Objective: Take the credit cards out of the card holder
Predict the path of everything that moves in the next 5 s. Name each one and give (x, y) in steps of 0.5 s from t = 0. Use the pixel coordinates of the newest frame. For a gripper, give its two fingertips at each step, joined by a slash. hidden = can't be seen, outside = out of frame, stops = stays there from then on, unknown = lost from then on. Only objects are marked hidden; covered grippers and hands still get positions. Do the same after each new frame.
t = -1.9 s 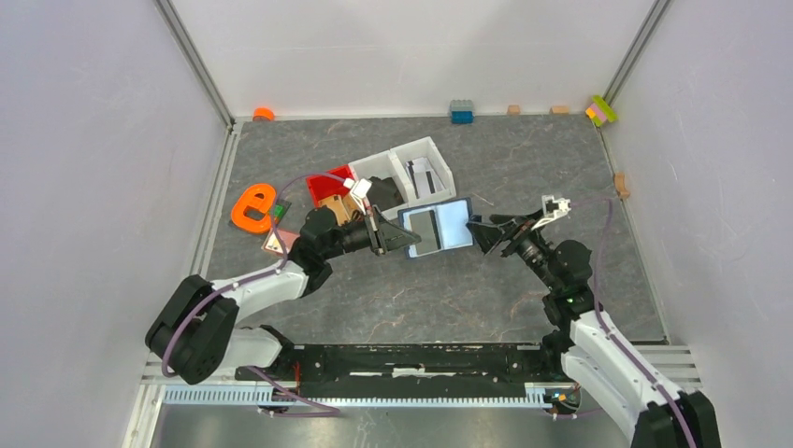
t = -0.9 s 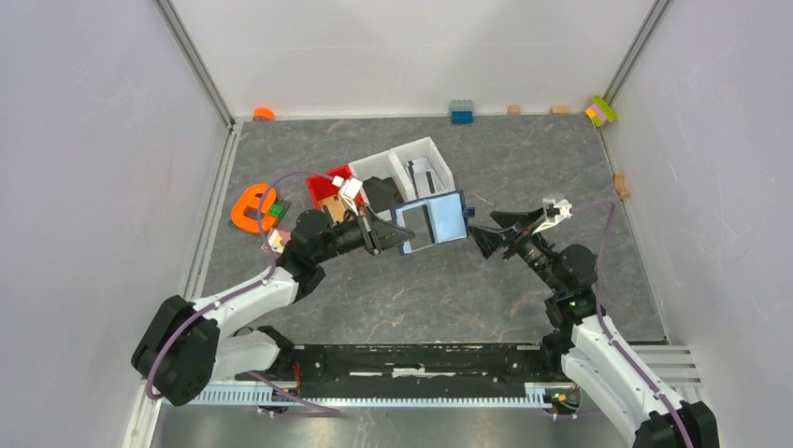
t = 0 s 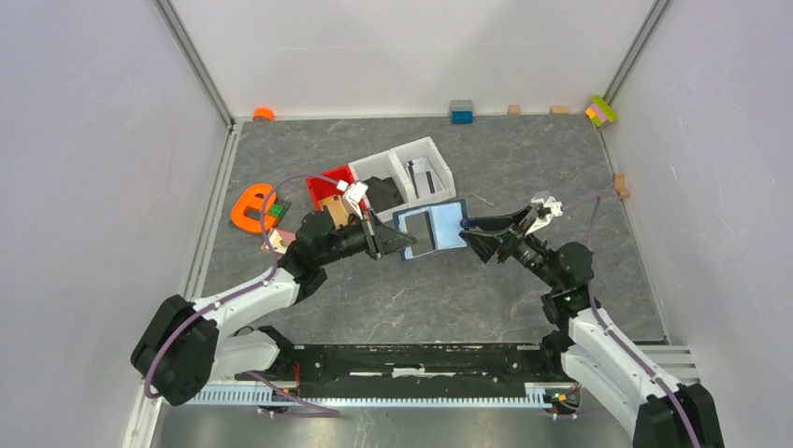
blue card holder: (431, 229) (434, 231) (437, 234) (442, 236) stops
robot's left gripper: (415, 238)/(415, 238) (414, 239)/(414, 239) (419, 243)/(419, 243) (425, 246)/(425, 246) (427, 245)/(427, 245) (429, 246)/(429, 247) (429, 246)/(430, 246) (430, 243)/(431, 243) stops
robot's right gripper: (461, 230)/(473, 218) (450, 243)/(458, 226) (438, 249)/(442, 239) (438, 242)/(440, 239) (439, 239)/(440, 239) (439, 241)/(439, 241) (437, 244)/(439, 241) (442, 239)/(443, 237) stops

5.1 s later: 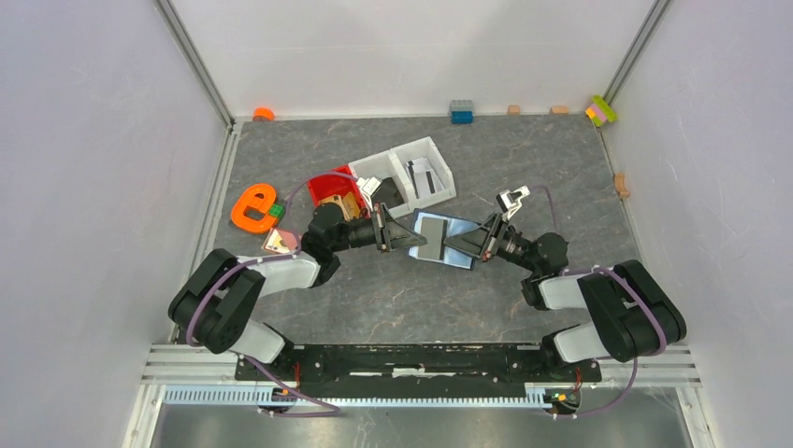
robot's left gripper: (426, 239)/(426, 239) (425, 238)/(425, 238) (424, 237)/(424, 237) (424, 238)/(424, 238) (428, 236)/(428, 236) (437, 232)/(437, 232) (442, 234)/(442, 234) (436, 238)/(437, 238) (431, 237)/(431, 237) (423, 235)/(423, 235) (428, 241)/(428, 241)

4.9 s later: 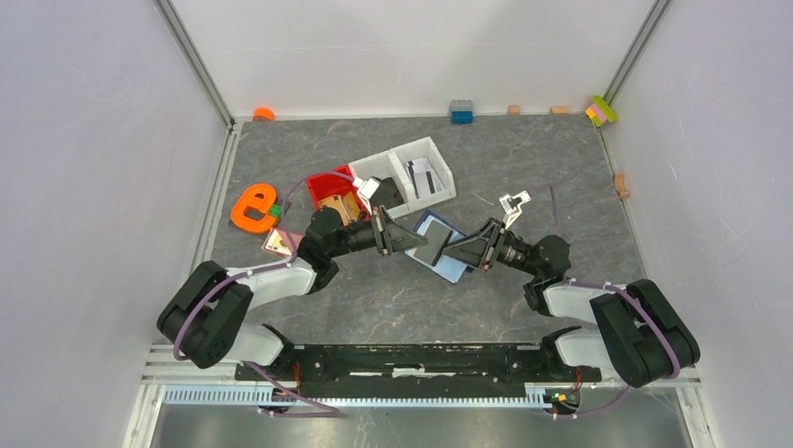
blue card holder: (440, 246) (445, 246) (440, 247) (432, 241) (436, 242) (419, 230) (379, 214) (345, 212) (337, 212) (337, 213) (345, 216)
black credit card: (432, 244) (437, 244) (433, 245) (434, 245) (435, 244) (441, 241) (440, 233) (399, 200) (389, 185) (386, 191) (384, 193)
gold credit card: hidden hidden hidden (419, 238) (423, 239) (405, 228) (368, 215) (336, 215) (327, 215) (327, 216) (335, 218)
robot's left gripper: (427, 240)/(427, 240) (432, 241)/(432, 241) (424, 241)/(424, 241) (418, 238)/(418, 238) (424, 236)/(424, 236) (401, 227)/(401, 227) (360, 213)/(360, 213) (331, 215)/(331, 215) (322, 217)/(322, 217) stops
robot's right gripper: (444, 248)/(444, 246) (444, 247)/(444, 247) (442, 247)/(442, 247) (442, 248)/(443, 246) (443, 246)/(443, 244) (446, 244)/(446, 244) (449, 235)/(449, 235) (404, 202)/(404, 202) (391, 185)/(391, 185) (375, 182)/(383, 180) (405, 190)/(420, 183)

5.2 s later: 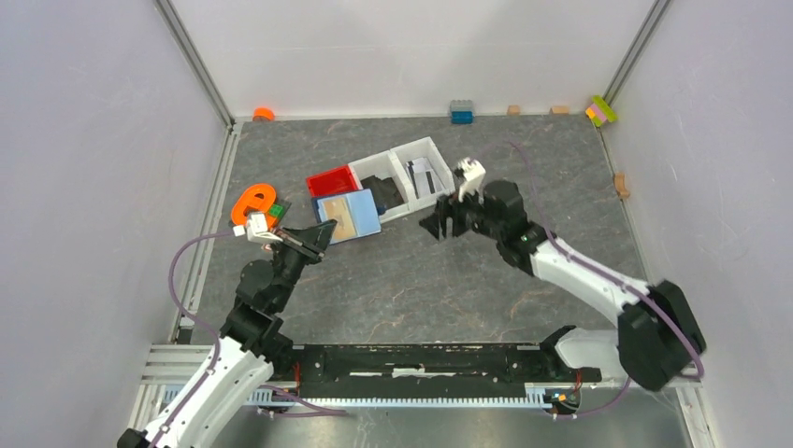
blue card holder: (348, 217) (387, 226) (411, 231) (416, 231) (422, 235) (424, 236) (424, 236) (424, 237) (425, 238) (419, 235) (407, 228)
gold credit card: (338, 219) (373, 226) (394, 231) (402, 230) (409, 234) (412, 235) (414, 235) (416, 236) (423, 238) (425, 236) (417, 228)
robot's left gripper: (333, 219)/(333, 219) (376, 226)/(376, 226) (387, 231)/(387, 231) (395, 225)/(395, 225) (407, 233)/(409, 233) (408, 234)/(410, 234) (410, 235)/(411, 235) (413, 236)/(414, 236) (418, 238)/(419, 238) (403, 235)/(403, 235) (391, 229)/(391, 229)
robot's right gripper: (421, 220)/(440, 209) (428, 248)/(446, 232) (431, 249)/(438, 231) (431, 237)/(431, 237) (434, 242)/(434, 242) (434, 243)/(434, 243) (433, 244)/(433, 244) (430, 245)/(430, 245) (430, 246)/(430, 246) (432, 245)/(434, 243) (433, 244)/(441, 236)

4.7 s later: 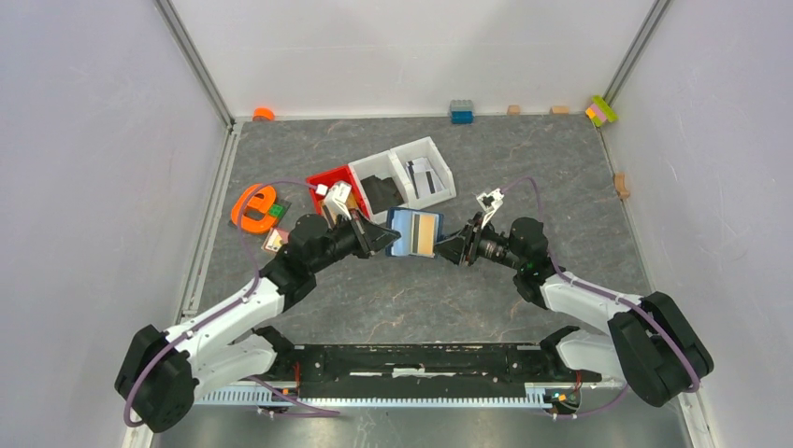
gold credit card: (424, 234) (412, 223) (421, 220) (435, 226) (442, 232) (434, 238) stops
robot's left gripper: (398, 232)/(398, 232) (388, 228)/(388, 228) (393, 229)/(393, 229) (400, 232)/(400, 232) (405, 236)/(405, 236) (359, 221)/(372, 217) (397, 235)/(404, 237) (413, 241)/(420, 243) (420, 239)/(420, 239) stops
robot's right gripper: (431, 246)/(437, 241) (435, 249)/(446, 234) (437, 246)/(449, 228) (438, 245)/(448, 228) (444, 240)/(445, 238) (436, 240)/(436, 240) stops

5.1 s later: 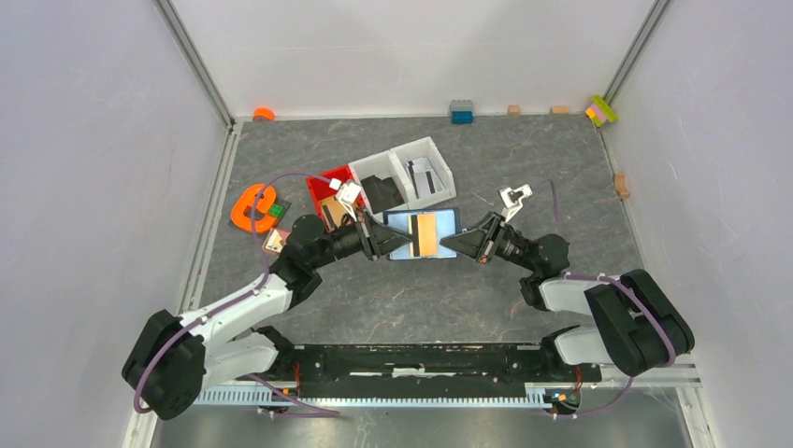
blue card holder: (421, 234) (422, 235) (423, 238) (429, 233) (438, 230) (446, 230) (447, 230) (447, 231) (447, 231) (442, 229) (438, 227)
gold credit card: (424, 235) (430, 238) (430, 238) (417, 230) (387, 221) (352, 201) (348, 205) (346, 209) (346, 209) hidden hidden
robot's left gripper: (412, 234)/(412, 234) (418, 238)/(418, 238) (422, 240)/(422, 240) (409, 233)/(409, 233) (380, 224)/(380, 224) (349, 203)/(349, 203) (335, 191)/(335, 191) (324, 193)/(326, 192) (329, 194)/(347, 187) (396, 226)/(414, 228) (413, 227)/(427, 231)
robot's right gripper: (440, 240)/(440, 240) (441, 241)/(441, 241) (440, 242)/(440, 242) (446, 238)/(446, 238) (453, 235)/(453, 235) (459, 236)/(459, 236) (459, 236)/(460, 236) (460, 236)/(460, 236) (460, 236)/(460, 236) (458, 233)/(458, 233) (454, 233)/(454, 233)

